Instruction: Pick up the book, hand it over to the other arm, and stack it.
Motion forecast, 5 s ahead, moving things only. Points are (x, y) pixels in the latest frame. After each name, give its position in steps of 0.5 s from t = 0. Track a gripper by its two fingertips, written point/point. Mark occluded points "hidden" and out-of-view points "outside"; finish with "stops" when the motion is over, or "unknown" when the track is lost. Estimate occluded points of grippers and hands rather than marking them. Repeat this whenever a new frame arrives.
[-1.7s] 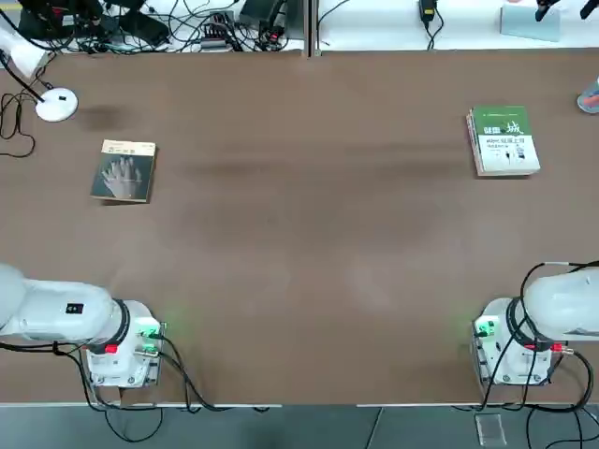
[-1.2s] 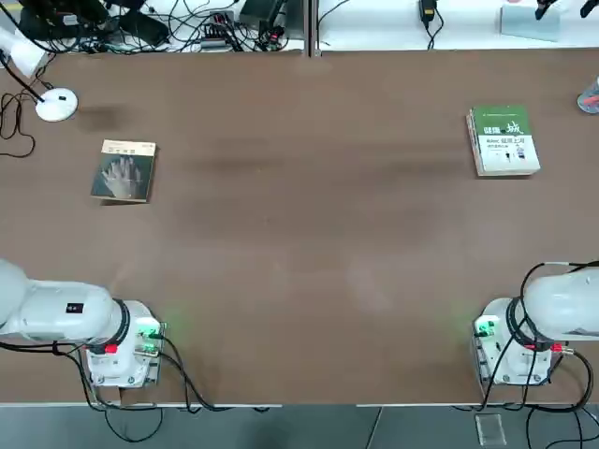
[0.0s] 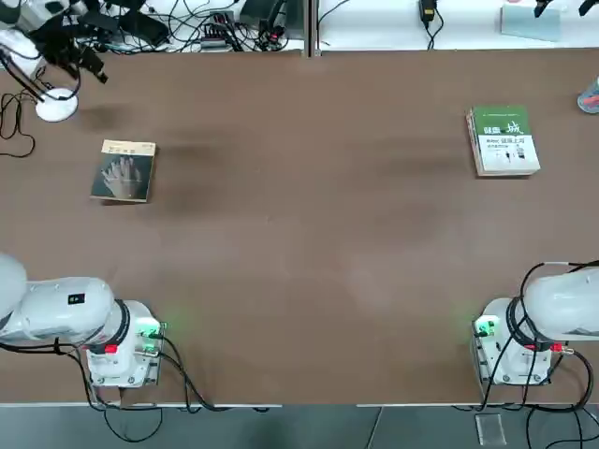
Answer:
left gripper: (77, 80)/(106, 81) (69, 102)/(93, 103) (68, 121)/(89, 122) (71, 133)/(89, 135) (76, 143)/(92, 143) (82, 154)/(97, 151) (85, 160)/(99, 154) (87, 162)/(100, 156) (89, 165)/(102, 157) stops

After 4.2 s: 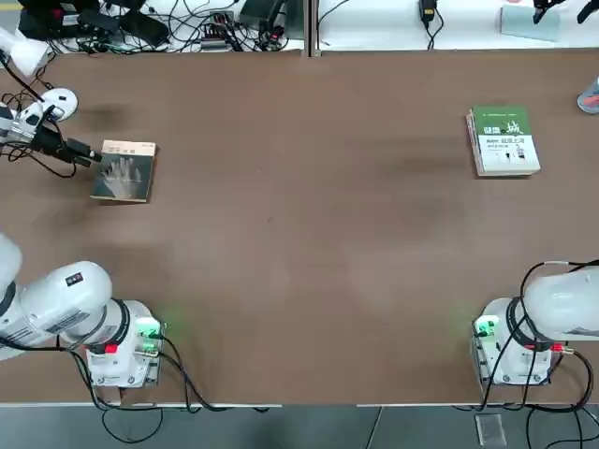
left gripper: (90, 166)/(102, 158) (92, 165)/(103, 158) (94, 165)/(105, 157) (97, 164)/(107, 156) (100, 163)/(110, 154) (103, 162)/(114, 154) (105, 162)/(115, 153) (106, 162)/(116, 153) (107, 161)/(118, 153) (109, 160)/(120, 152) (114, 161)/(121, 153)

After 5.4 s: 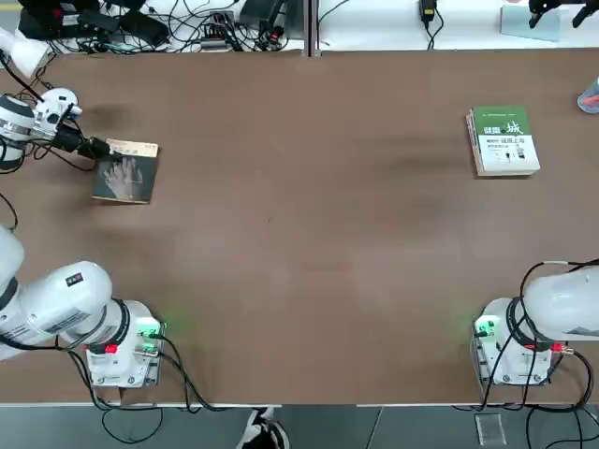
book with hand on cover: (125, 171) (127, 172) (127, 171) (126, 170) (127, 163) (131, 149) (136, 130) (153, 109) (181, 90) (206, 82) (230, 79)
left gripper: (120, 160)/(123, 156) (120, 160)/(123, 157) (119, 159)/(122, 156) (118, 157)/(121, 155) (117, 149)/(120, 146) (120, 133)/(123, 130) (127, 111)/(130, 108) (144, 88)/(147, 85) (168, 65)/(170, 62) (190, 57)/(193, 54) (213, 54)/(216, 51)

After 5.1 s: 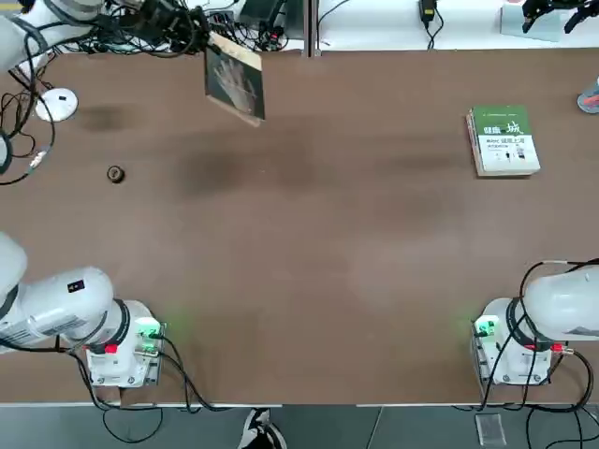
book with hand on cover: (235, 79) (251, 79) (279, 77) (308, 74) (328, 75) (344, 70) (355, 68) (359, 65) (362, 65) stops
left gripper: (218, 53)/(221, 51) (235, 53)/(238, 51) (262, 52)/(265, 49) (289, 51)/(291, 48) (309, 53)/(311, 50) (322, 49)/(325, 45) (332, 49)/(334, 45) (336, 47)/(338, 43) (338, 48)/(340, 44) (341, 50)/(343, 46) (343, 51)/(344, 48)
right gripper: (524, 33)/(566, 33) (524, 33)/(566, 33) (524, 33)/(566, 33) (522, 33)/(563, 35) (517, 34)/(557, 38) (507, 32)/(542, 42) (503, 17)/(530, 40) (510, 0)/(524, 34) (497, 6)/(504, 42) (485, 11)/(484, 51) (472, 22)/(473, 61)

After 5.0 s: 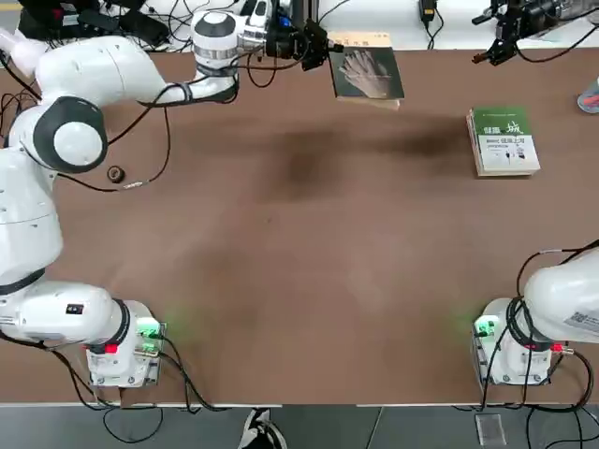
book with hand on cover: (366, 68) (373, 77) (377, 80) stops
left gripper: (343, 51)/(344, 48) (350, 58)/(352, 54) (354, 61)/(356, 57) (354, 62)/(356, 58) stops
right gripper: (472, 22)/(473, 61) (463, 29)/(462, 65) (463, 34)/(458, 69) (460, 41)/(453, 76) (451, 47)/(444, 82) (443, 47)/(435, 81) (439, 51)/(431, 86) (434, 58)/(426, 94) (430, 65)/(422, 100) (421, 65)/(413, 100) (415, 70)/(409, 104)

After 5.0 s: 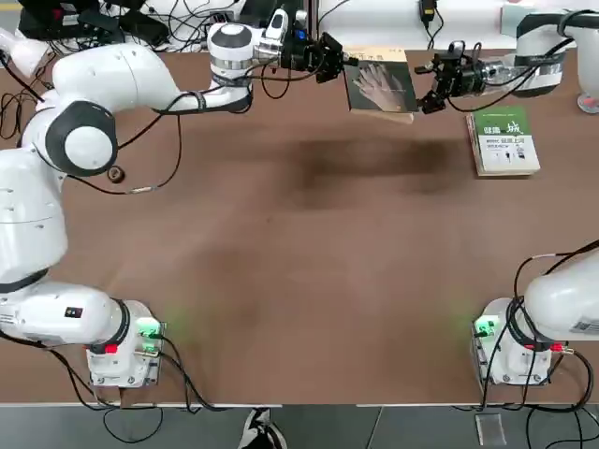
book with hand on cover: (380, 83) (380, 83) (381, 83) (381, 83) (383, 82) (392, 79) (410, 75) (441, 73) (471, 79) (497, 85) (510, 90)
left gripper: (357, 65)/(358, 62) (357, 65)/(358, 62) (357, 65)/(358, 62) (357, 65)/(359, 62) (358, 65)/(360, 61) (357, 68)/(359, 56) (349, 72)/(354, 45) (337, 63)/(348, 40) (323, 68)/(341, 54) (312, 69)/(333, 63) (307, 65)/(328, 65)
right gripper: (415, 70)/(409, 104) (406, 73)/(404, 103) (398, 76)/(400, 103) (391, 81)/(394, 99) (390, 86)/(393, 90) (402, 81)/(403, 85) (421, 75)/(423, 79) (453, 73)/(455, 77) (482, 79)/(484, 83) (508, 85)/(510, 89) (520, 90)/(522, 94)

